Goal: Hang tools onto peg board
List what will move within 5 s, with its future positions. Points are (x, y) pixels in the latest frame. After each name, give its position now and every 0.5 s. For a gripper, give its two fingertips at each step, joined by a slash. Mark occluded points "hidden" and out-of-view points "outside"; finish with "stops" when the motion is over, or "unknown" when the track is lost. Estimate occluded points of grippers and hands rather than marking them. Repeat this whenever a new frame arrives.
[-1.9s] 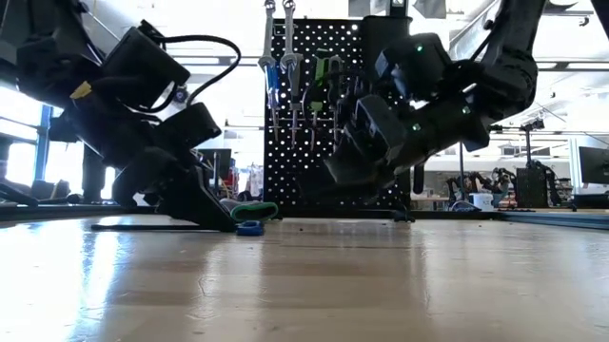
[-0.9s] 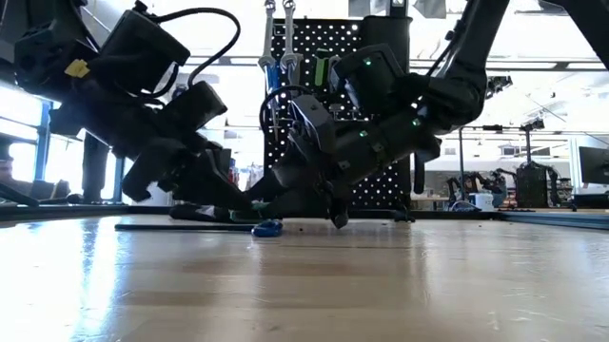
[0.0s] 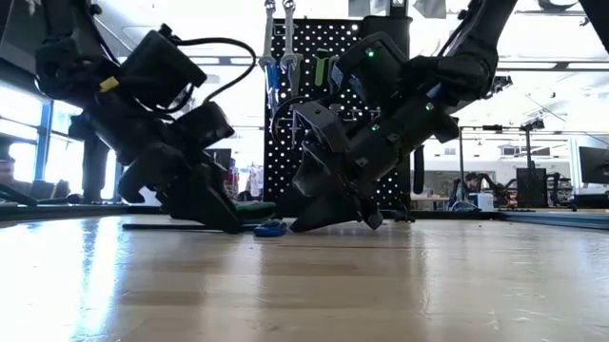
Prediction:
blue T-handle hex key: (214, 228) (219, 229) (221, 228) (220, 228) (220, 228) (223, 227) (228, 227) (232, 227) (236, 226) (239, 227) (247, 210)
robot's left gripper: (242, 234)/(238, 237) (257, 243)/(257, 243) (265, 220)/(264, 220) (265, 210)/(264, 211) (250, 231)/(245, 234) (250, 240)/(250, 240) (268, 204)/(268, 204) (259, 217)/(257, 220) (250, 231)/(246, 232) (255, 242)/(255, 242) (267, 208)/(267, 208)
robot's right gripper: (280, 215)/(294, 231) (285, 220)/(300, 236) (285, 221)/(302, 237) (286, 224)/(303, 239) (286, 225)/(303, 239) (288, 227)/(305, 241) (296, 232)/(313, 247) (297, 233)/(314, 248) (297, 234)/(314, 248) (301, 238)/(318, 252) (302, 239)/(320, 253)

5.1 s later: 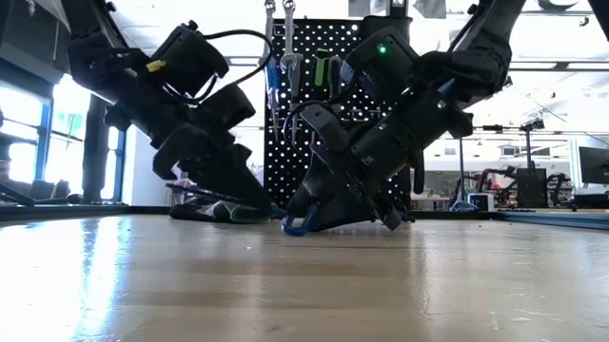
blue T-handle hex key: (249, 206) (233, 208) (251, 199) (321, 100) hidden hidden hidden hidden hidden hidden hidden
robot's left gripper: (269, 203)/(269, 203) (275, 195)/(275, 195) (265, 175)/(265, 175) (230, 102)/(230, 102) (202, 109)/(202, 109) (205, 124)/(205, 124) (204, 145)/(204, 145) (205, 145)/(205, 145) (208, 141)/(208, 141) (209, 138)/(209, 138) (241, 102)/(240, 101)
robot's right gripper: (299, 235)/(317, 249) (285, 217)/(287, 219) (283, 206)/(284, 207) (333, 102)/(333, 103) outside outside outside outside outside outside outside

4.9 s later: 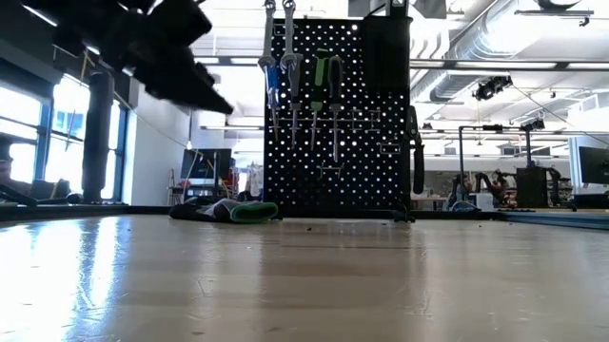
robot's left gripper: (230, 114)/(230, 113) outside outside outside outside outside outside outside outside outside outside

